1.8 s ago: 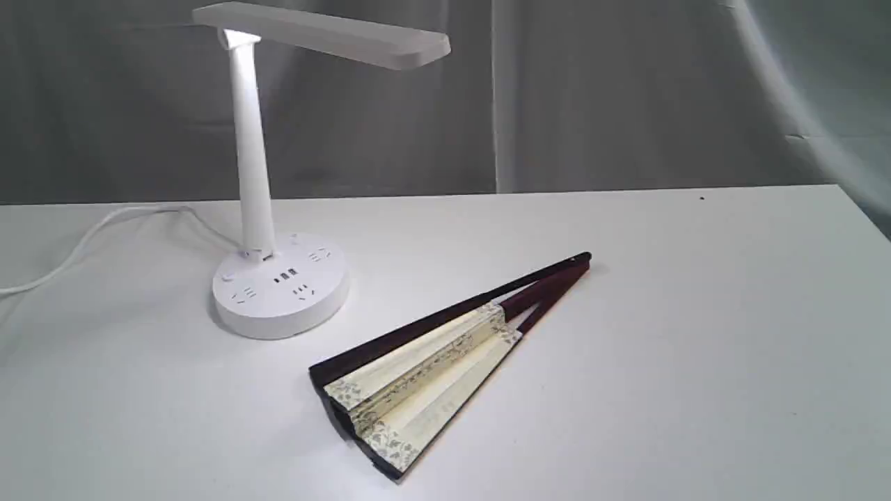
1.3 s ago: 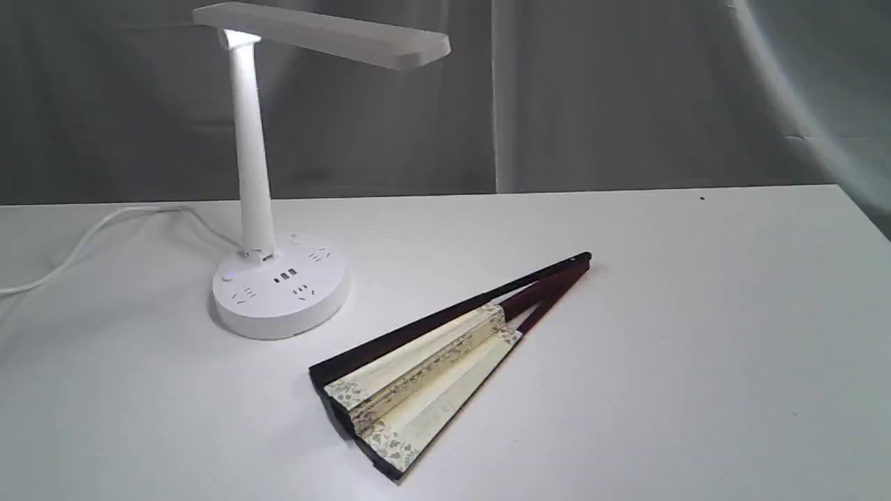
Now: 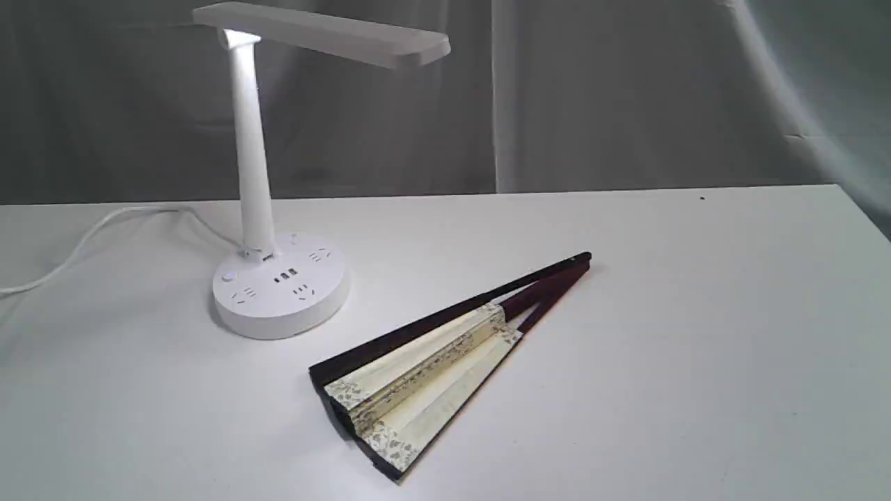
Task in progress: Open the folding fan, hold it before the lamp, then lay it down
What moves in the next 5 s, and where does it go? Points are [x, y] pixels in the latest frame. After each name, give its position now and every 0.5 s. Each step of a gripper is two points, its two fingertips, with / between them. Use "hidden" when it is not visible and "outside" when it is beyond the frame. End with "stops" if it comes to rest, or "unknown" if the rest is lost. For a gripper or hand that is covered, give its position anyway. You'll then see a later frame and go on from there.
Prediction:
paper folding fan: [432, 363] [432, 363] [432, 363] [432, 363] [432, 363] [432, 363] [432, 363] [432, 361] [439, 365] [496, 397] [523, 408]
robot's left gripper: outside outside [1, 359]/[64, 347] [101, 345]/[149, 339] [259, 332]/[302, 337] [344, 328]/[388, 336] [382, 331]/[434, 346] [381, 366]/[430, 381] [391, 383]/[412, 400] [415, 384]/[419, 412] [435, 378]/[432, 405]
robot's right gripper: outside [857, 274]/[873, 272] [783, 295]/[826, 290] [766, 324]/[807, 322] [764, 326]/[805, 324] [762, 326]/[803, 324] [761, 326]/[801, 324] [757, 327]/[797, 327] [756, 327]/[797, 327] [756, 329]/[796, 327] [752, 342]/[791, 341]

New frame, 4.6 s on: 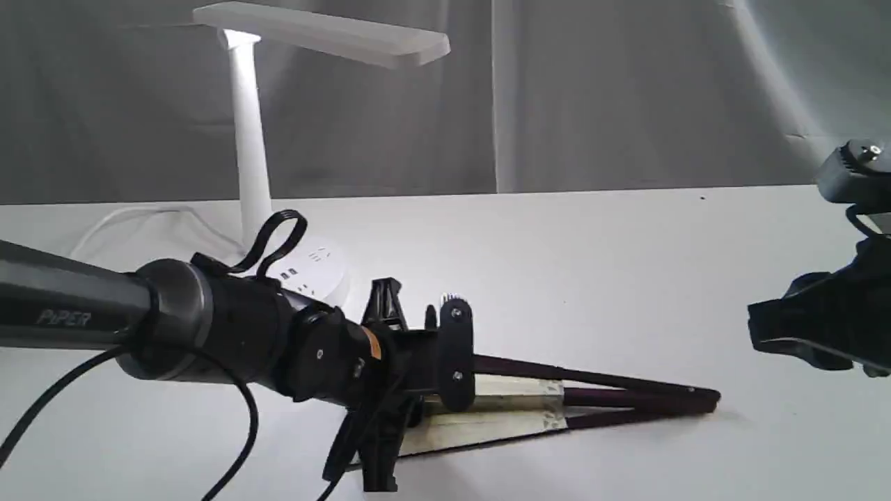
paper folding fan: [510, 404] [526, 409] [524, 386] [523, 377] [523, 377] [523, 377] [523, 377] [522, 380] [517, 383] [518, 369] [534, 332]
robot's left gripper: [426, 389]/[426, 417] [438, 375]/[434, 401] [445, 338]/[443, 381] [436, 301]/[456, 353] [412, 404]/[449, 436] [293, 447]/[337, 470] [283, 458]/[329, 478] [289, 454]/[335, 473] stops
robot's right gripper: [755, 332]/[795, 330] [750, 347]/[790, 345] [749, 352]/[789, 350] [749, 350]/[789, 348] [711, 343]/[747, 346] [661, 326]/[692, 330] [596, 297]/[619, 301] [563, 339]/[585, 347] [524, 362]/[549, 368] [525, 363]/[535, 367] [555, 321]/[561, 325]

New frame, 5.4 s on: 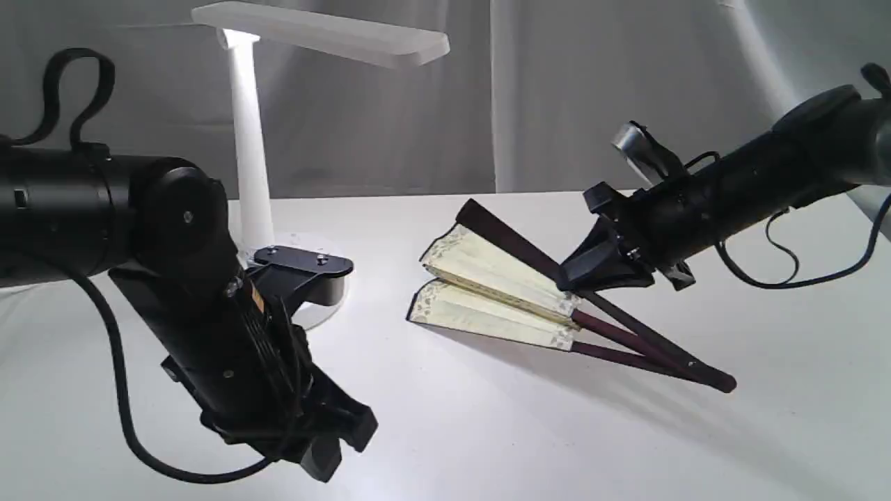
paper folding fan: [546, 302] [548, 284] [567, 292] [600, 299] [613, 294] [609, 286] [600, 283] [587, 281] [569, 280] [560, 279] [538, 286]
robot's left gripper: [292, 451]/[337, 470] [300, 435]/[346, 453] [309, 425]/[349, 441] [307, 382]/[347, 401] [228, 327]/[273, 344] [203, 254]/[240, 256] [292, 301]/[313, 287] [388, 337]/[406, 296] [450, 309]/[453, 259] [462, 270]/[462, 247] [453, 269]/[452, 238]
robot's right gripper: [558, 281]/[562, 284] [555, 260]/[559, 264] [586, 263]/[590, 269] [640, 285]/[644, 290] [637, 266]/[640, 272] [636, 258]/[638, 263] [623, 261]/[625, 266] [622, 253]/[624, 259] [589, 256]/[591, 262] [583, 255]/[585, 260] [569, 259]/[572, 265]

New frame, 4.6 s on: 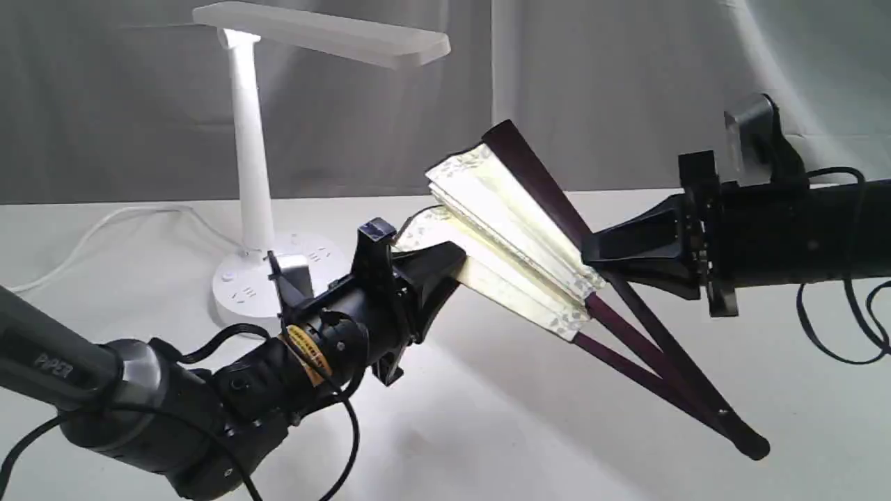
paper folding fan: [560, 278] [533, 288] [537, 299] [564, 331] [580, 350] [581, 351] [586, 337] [584, 315] [563, 291] [539, 267] [533, 261]
robot's left gripper: [459, 269]/[459, 248] [453, 269]/[452, 238] [458, 249]/[458, 245] [487, 276]/[487, 274] [517, 288]/[517, 287] [515, 289]/[515, 288] [512, 287]/[512, 286] [472, 276]/[472, 275] [391, 272]/[391, 271] [327, 273]/[327, 272] [319, 287]/[319, 286]
robot's right gripper: [583, 254]/[585, 259] [556, 264]/[559, 269] [556, 269]/[560, 276] [548, 241]/[567, 281] [543, 241]/[552, 278] [545, 254]/[549, 267] [567, 247]/[568, 252] [637, 217]/[637, 222] [688, 203]/[688, 208] [736, 192]/[735, 197] [737, 200]/[736, 204]

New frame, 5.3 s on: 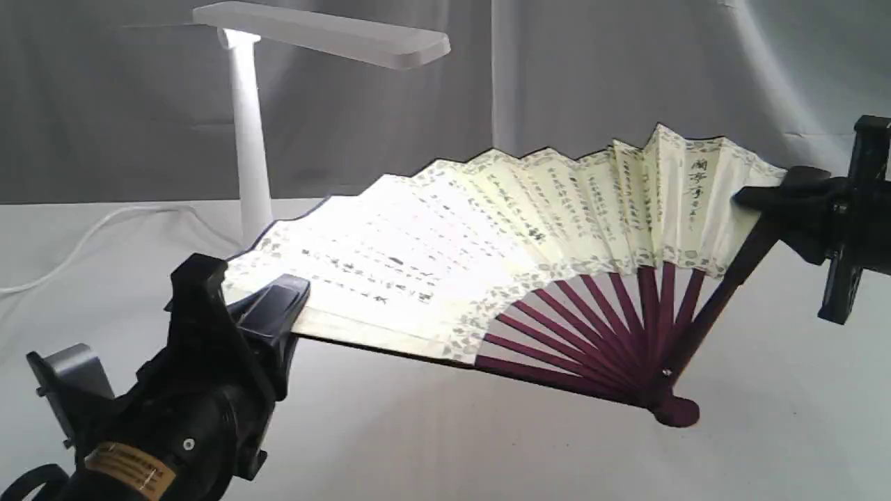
paper folding fan: [522, 263] [503, 249] [510, 239] [514, 231] [500, 218] [468, 206] [435, 196] [402, 186] [395, 184] [395, 186] [400, 197]
robot's left gripper: [297, 289]/[296, 288] [250, 295]/[249, 294] [245, 296]/[244, 295] [256, 297]/[256, 296] [230, 279]/[229, 278] [134, 288]/[132, 286] [56, 288]/[52, 285] [47, 292]/[44, 288] [47, 292]/[43, 288] [47, 292]/[43, 288] [62, 316]/[59, 312]
robot's right gripper: [737, 200]/[736, 205] [743, 196]/[743, 201] [769, 195]/[768, 200] [796, 194]/[795, 199] [801, 170]/[800, 175] [747, 125]/[746, 131] [733, 104]/[732, 112] [731, 107]/[729, 115] stops

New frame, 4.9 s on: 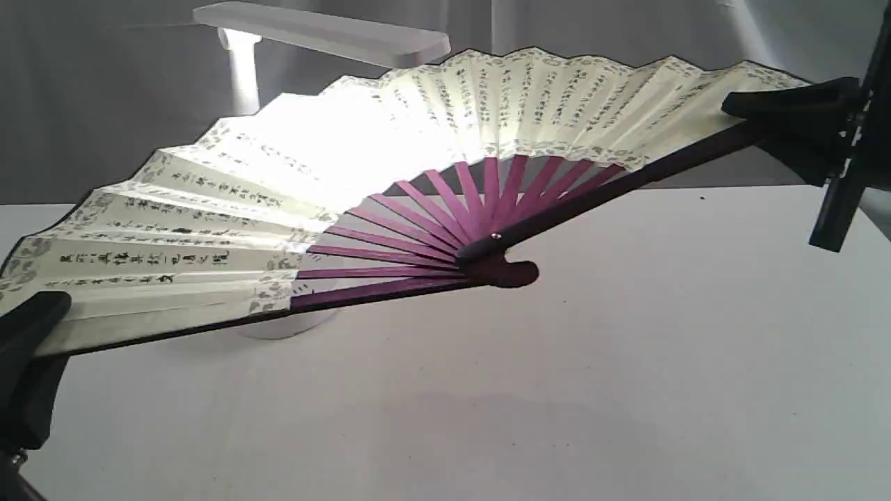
paper folding fan: [398, 189] [408, 224] [435, 269] [536, 295] [559, 328] [567, 352] [562, 355] [557, 348] [564, 359] stops
robot's left gripper: [58, 306]/[54, 302] [75, 313]/[72, 309] [156, 380]/[155, 377] [274, 350]/[274, 348] [317, 382]/[316, 373] [320, 408]/[309, 341] [301, 407]/[324, 340] [300, 393]/[339, 334] [219, 424]/[279, 372] [231, 438]/[300, 407] [201, 385]/[211, 381]
robot's right gripper: [730, 109]/[729, 117] [727, 135]/[726, 143] [736, 191]/[736, 198] [813, 249]/[814, 256] [808, 306]/[809, 312] [807, 319]/[815, 351] [802, 347]/[832, 411] [832, 361]/[880, 424] [850, 351]/outside [763, 370]/[815, 411] [731, 351]/[783, 368]

